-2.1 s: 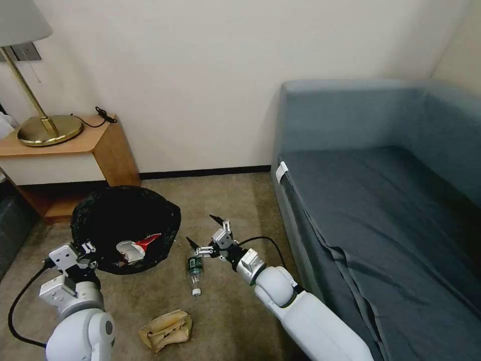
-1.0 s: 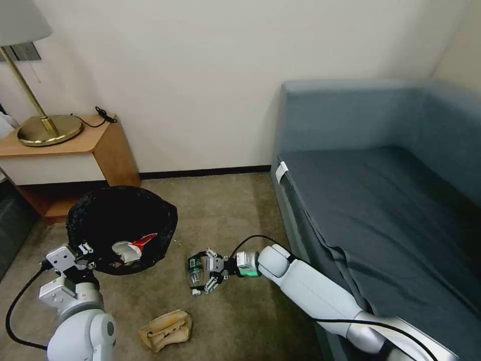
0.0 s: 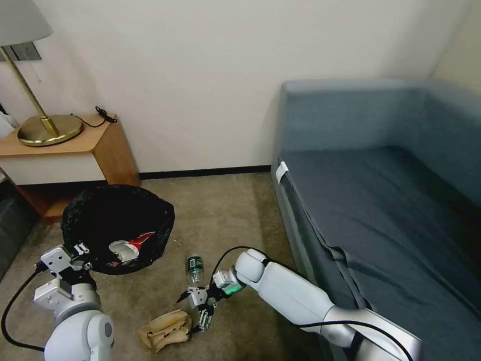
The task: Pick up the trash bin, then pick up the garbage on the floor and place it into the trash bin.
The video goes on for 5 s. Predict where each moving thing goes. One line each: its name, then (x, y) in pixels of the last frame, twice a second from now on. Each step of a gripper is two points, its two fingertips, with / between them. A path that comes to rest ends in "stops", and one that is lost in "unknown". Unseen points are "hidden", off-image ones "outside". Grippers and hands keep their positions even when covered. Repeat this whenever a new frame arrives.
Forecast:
trash bin with black liner: (118, 229) (120, 228) (122, 229) (125, 228) (128, 227) stops
crumpled brown paper bag: (166, 330) (166, 330) (166, 330) (166, 330) (165, 331) (163, 334) (162, 336) (160, 333) (154, 324) (150, 314) (160, 297)
red and white wrapper: (129, 247) (131, 247) (132, 247) (134, 246) (137, 246) stops
robot's left gripper: (73, 238)/(74, 237) (74, 236)/(76, 235) (79, 237)/(80, 236) (79, 235)/(81, 234) (82, 233)/(84, 232) (85, 234)/(86, 233) stops
robot's right gripper: (179, 303)/(188, 334) (174, 307)/(184, 339) (169, 309)/(176, 340) (176, 307)/(181, 339) (179, 311)/(183, 342) (178, 319)/(180, 335) (179, 326)/(179, 326) (177, 322)/(177, 322) (172, 318)/(172, 318) (164, 306)/(164, 306) (175, 291)/(175, 291)

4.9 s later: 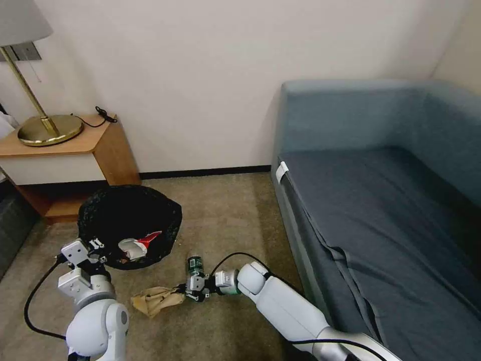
crumpled brown paper bag: (157, 300) (171, 284) (184, 263) (193, 246) (199, 229) (196, 211) (182, 202) (162, 203) (142, 204) (133, 213) (131, 218)
robot's left gripper: (87, 234)/(88, 233) (89, 235)/(90, 234) (92, 235)/(93, 234) (91, 235)/(93, 234) (90, 236)/(92, 235) (90, 237)/(91, 236) (90, 237)/(91, 236) (92, 240)/(93, 239) stops
robot's right gripper: (174, 293)/(174, 293) (186, 280)/(186, 280) (201, 258)/(201, 259) (209, 243)/(208, 243) (217, 231)/(217, 232) (218, 215)/(218, 215) (204, 201)/(204, 201) (185, 201)/(185, 201) (167, 207)/(167, 207) (159, 217)/(159, 217) (157, 223)/(157, 223)

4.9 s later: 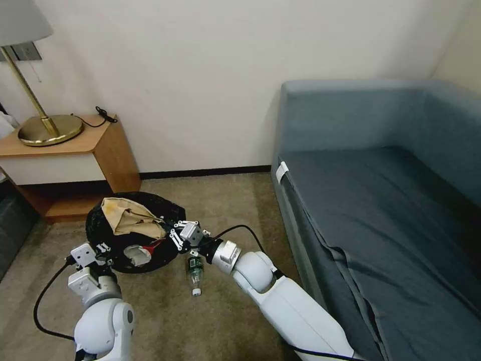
crumpled brown paper bag: (131, 217) (130, 223) (130, 223) (127, 227) (129, 227) (132, 224) (133, 227) (145, 243) (149, 247) stops
robot's right gripper: (158, 221)/(158, 222) (156, 226)/(156, 226) (154, 225)/(154, 225) (151, 228)/(151, 228) (152, 230)/(152, 230) (156, 223)/(152, 228) (163, 214)/(148, 234) (169, 208)/(148, 235) (171, 195)/(149, 222) (184, 169)/(160, 193) (214, 157)/(187, 172)

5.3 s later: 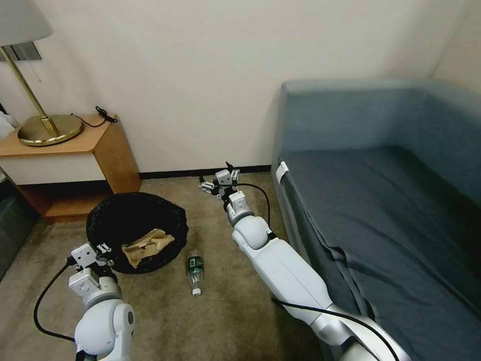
robot's right gripper: (227, 165)/(200, 175) (233, 184)/(208, 190) (234, 197)/(211, 202) (238, 218)/(216, 223) (232, 228)/(210, 236) (218, 240)/(197, 250) (209, 252)/(187, 262) (203, 263)/(181, 275) (198, 272)/(176, 285) (195, 278)/(173, 293) (197, 277)/(175, 291)

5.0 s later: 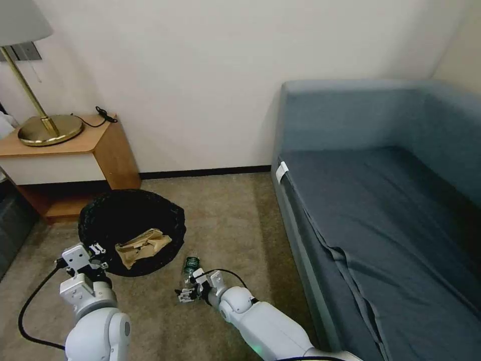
robot's left gripper: (86, 238)/(88, 238) (86, 238)/(88, 237) (87, 237)/(88, 236) (86, 237)/(88, 236) (87, 237)/(88, 236) (88, 236)/(89, 236) (88, 236)/(90, 235) (89, 236)/(91, 235) (91, 235)/(92, 234) (95, 233)/(97, 233) (95, 233)/(96, 232)
robot's right gripper: (197, 277)/(175, 291) (196, 273)/(175, 288) (192, 275)/(171, 290) (191, 279)/(170, 294) (192, 279)/(171, 294) (193, 277)/(172, 293) (192, 276)/(172, 292) (192, 274)/(172, 291) (195, 277)/(172, 291) (197, 284)/(174, 299) (195, 293)/(173, 308)

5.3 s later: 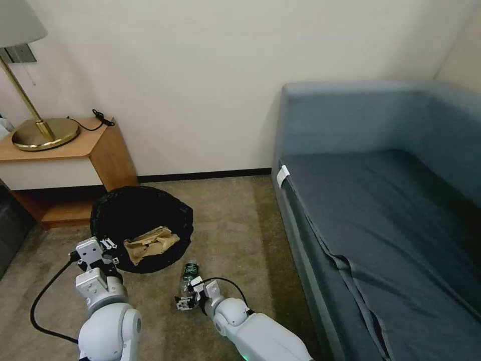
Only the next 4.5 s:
trash bin with black liner: (141, 229) (141, 229) (138, 229) (122, 222) (114, 219) (118, 224) (121, 227) stops
crumpled brown paper bag: (150, 244) (150, 244) (147, 244) (135, 237) (128, 234) (131, 238) (134, 242) (135, 243) stops
robot's left gripper: (97, 233)/(98, 232) (96, 233)/(98, 232) (93, 233)/(95, 232) (85, 234)/(87, 233) (66, 227)/(68, 227) (69, 234)/(71, 234) (77, 236)/(78, 235) stops
robot's right gripper: (198, 284)/(175, 298) (197, 285)/(175, 299) (195, 260)/(177, 282) (170, 240)/(166, 266) (173, 245)/(176, 270) (177, 257)/(193, 272) (177, 275)/(198, 281) (178, 281)/(200, 283) (184, 283)/(206, 284) (186, 280)/(208, 281)

